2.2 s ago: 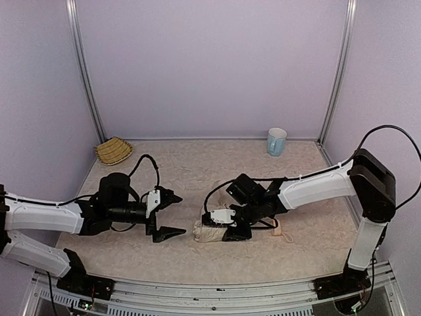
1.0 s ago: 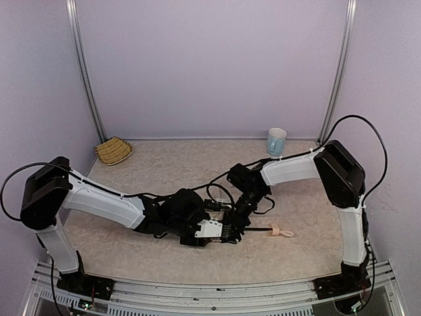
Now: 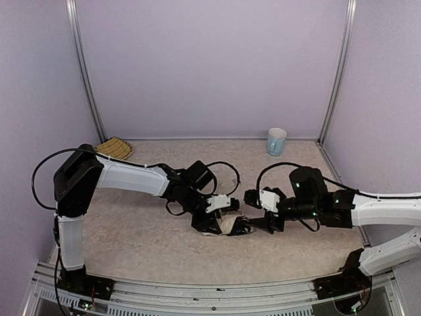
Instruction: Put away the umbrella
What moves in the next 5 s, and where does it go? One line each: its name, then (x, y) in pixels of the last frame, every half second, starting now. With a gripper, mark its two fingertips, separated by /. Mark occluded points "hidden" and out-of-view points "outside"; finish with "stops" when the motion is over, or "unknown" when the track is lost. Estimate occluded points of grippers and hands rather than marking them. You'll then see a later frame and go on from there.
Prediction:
beige folding umbrella: (238, 224) (239, 227) (238, 228) (238, 230) (237, 234) (236, 240) (236, 241) (240, 239) stops
robot's left gripper: (219, 224)/(218, 236) (220, 230)/(220, 240) (219, 231)/(218, 240) (193, 194)/(201, 217) (181, 183)/(189, 204) (201, 233)/(200, 259) (213, 233)/(212, 254) (218, 236)/(217, 243) stops
robot's right gripper: (245, 224)/(249, 202) (233, 242)/(230, 218) (232, 235)/(231, 224) (231, 235)/(229, 225) (227, 242)/(225, 233) (222, 250)/(221, 243) (222, 247)/(221, 240) (228, 244)/(229, 232) (245, 210)/(251, 196) (228, 214)/(237, 213) (215, 209)/(215, 209)

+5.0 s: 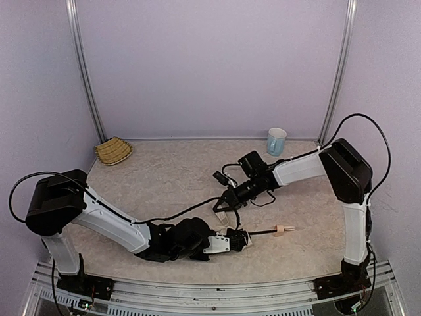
beige folding umbrella: (240, 238) (238, 232) (241, 230) (246, 228) (247, 229) (247, 231) (246, 231) (243, 232) (238, 233) (235, 239) (234, 242)
robot's left gripper: (216, 237)/(216, 244) (214, 231)/(214, 238) (220, 227)/(221, 234) (228, 228)/(228, 235) (228, 231)/(228, 237) (228, 233)/(228, 238) (228, 233)/(228, 238) (226, 231)/(226, 237) (203, 213)/(205, 233) (194, 230)/(196, 250) (193, 226)/(198, 254)
robot's right gripper: (215, 209)/(215, 209) (216, 196)/(216, 196) (222, 197)/(223, 197) (229, 178)/(231, 172) (255, 172)/(261, 165) (242, 238)/(243, 214) (243, 244)/(243, 217) (239, 234)/(239, 225) (230, 240)/(229, 231) (227, 247)/(226, 238) (224, 248)/(223, 240)

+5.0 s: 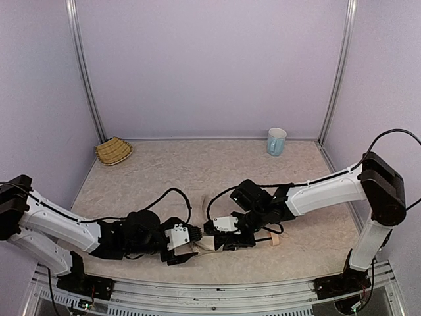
robot's left gripper: (192, 227)/(197, 253) (212, 230)/(214, 257) (218, 235)/(219, 250) (218, 237)/(219, 250) (218, 238)/(220, 251) (220, 238)/(221, 251) (220, 238)/(221, 251) (220, 237)/(221, 250) stops
robot's right gripper: (225, 248)/(223, 240) (223, 248)/(222, 240) (226, 244)/(226, 238) (235, 238)/(237, 226) (240, 187)/(248, 181) (217, 203)/(224, 203) (202, 209)/(202, 209) (227, 165)/(227, 165) (245, 169)/(248, 166) (243, 233)/(242, 213) (233, 250)/(230, 225)

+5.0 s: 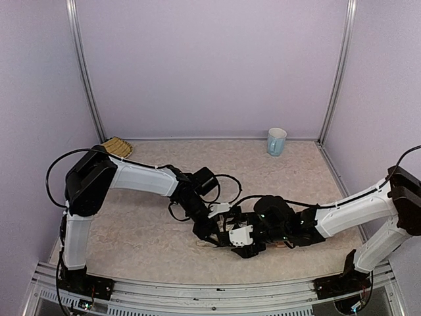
beige folding umbrella: (239, 237) (236, 236) (234, 236) (235, 235) (236, 234) (235, 231) (235, 230) (238, 227) (240, 224) stops
robot's left gripper: (220, 240)/(219, 248) (217, 240)/(217, 246) (215, 233)/(215, 246) (196, 175)/(205, 202) (190, 189)/(199, 208) (208, 240)/(208, 251) (213, 235)/(213, 235) (236, 247)/(236, 247) (210, 204)/(213, 237) (218, 215)/(215, 241) (218, 222)/(218, 227)
robot's right gripper: (232, 249)/(229, 223) (227, 247)/(224, 220) (223, 240)/(222, 229) (226, 239)/(224, 229) (229, 242)/(227, 232) (225, 239)/(224, 230) (225, 238)/(224, 230) (227, 232)/(228, 225) (230, 231)/(231, 224) (226, 234)/(226, 228) (228, 230)/(228, 224)

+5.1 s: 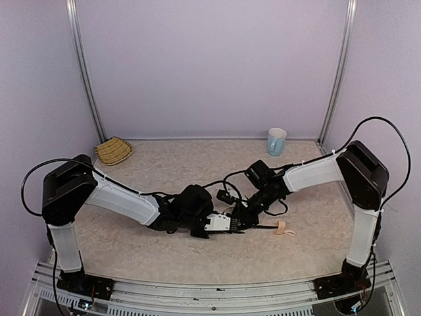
beige folding umbrella: (239, 223) (240, 223) (239, 222) (234, 193) (230, 155) (236, 120) (241, 112) (243, 114) (257, 128) (261, 148) (259, 168)
robot's left gripper: (219, 221)/(218, 227) (220, 218)/(218, 231) (218, 220)/(218, 227) (204, 206)/(205, 213) (204, 156)/(207, 163) (205, 127)/(208, 136) (209, 119)/(212, 128) (210, 122)/(213, 131) (232, 135)/(235, 145) (231, 160)/(231, 169) (236, 180)/(236, 188)
robot's right gripper: (228, 229)/(229, 223) (230, 229)/(231, 224) (230, 228)/(231, 222) (244, 186)/(250, 169) (260, 172)/(270, 149) (248, 191)/(249, 167) (233, 197)/(228, 173) (228, 189)/(228, 189) (221, 177)/(221, 176) (230, 118)/(230, 118) (230, 136)/(230, 135)

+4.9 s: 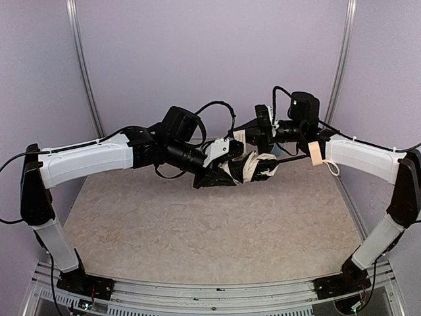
beige folding umbrella: (260, 165) (252, 187) (249, 205) (243, 217) (236, 228) (235, 226) (234, 221) (237, 216) (239, 211) (234, 210) (224, 211)
robot's left gripper: (236, 178)/(236, 186) (227, 208)/(225, 214) (227, 214)/(224, 219) (223, 221)/(221, 226) (215, 226)/(214, 234) (214, 225)/(213, 233) (211, 220)/(211, 229) (213, 221)/(214, 229) (213, 219)/(215, 226) (214, 219)/(216, 226) (210, 216)/(212, 223)
robot's right gripper: (230, 132)/(230, 132) (228, 171)/(228, 171) (226, 181)/(226, 181) (221, 197)/(221, 196) (216, 210)/(216, 209) (218, 208)/(218, 208) (219, 202)/(219, 196) (254, 175)/(266, 159) (285, 166)/(299, 164) (265, 209)/(275, 206) (259, 188)/(271, 185)

